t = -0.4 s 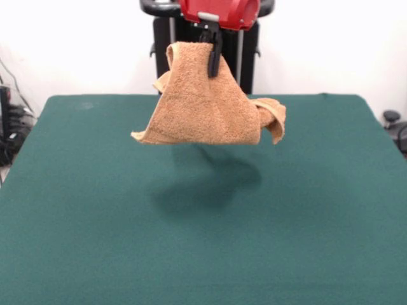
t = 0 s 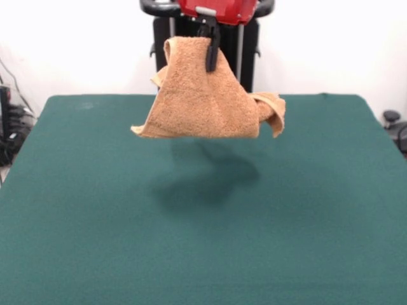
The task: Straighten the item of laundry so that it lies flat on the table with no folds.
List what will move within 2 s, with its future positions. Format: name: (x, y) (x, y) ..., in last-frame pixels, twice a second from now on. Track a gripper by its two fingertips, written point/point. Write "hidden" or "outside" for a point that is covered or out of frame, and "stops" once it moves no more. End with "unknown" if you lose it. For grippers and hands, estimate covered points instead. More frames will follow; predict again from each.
orange towel: (204, 100) (198, 81) (176, 55) (164, 124) (156, 165)
gripper: (205, 69)/(205, 69) (197, 50)/(197, 50) (172, 18)/(172, 18) outside outside

